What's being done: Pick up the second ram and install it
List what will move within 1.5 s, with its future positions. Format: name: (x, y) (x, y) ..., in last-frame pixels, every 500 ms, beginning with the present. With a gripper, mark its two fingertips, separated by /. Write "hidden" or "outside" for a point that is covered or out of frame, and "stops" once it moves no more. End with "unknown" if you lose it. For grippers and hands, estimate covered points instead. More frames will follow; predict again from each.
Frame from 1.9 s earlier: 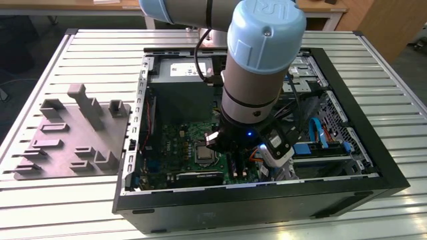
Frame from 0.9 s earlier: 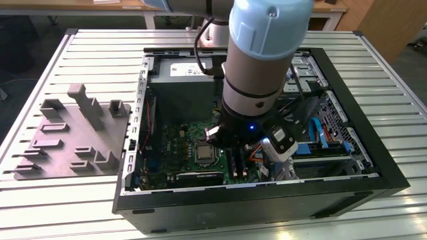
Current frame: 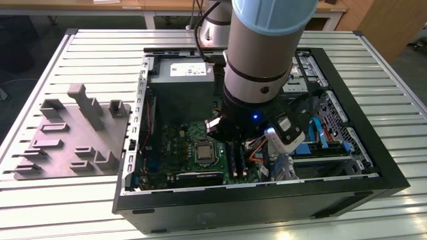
gripper: (238, 151)/(238, 151) (238, 150)/(238, 150) (237, 145)/(237, 145) (236, 139)/(236, 139)

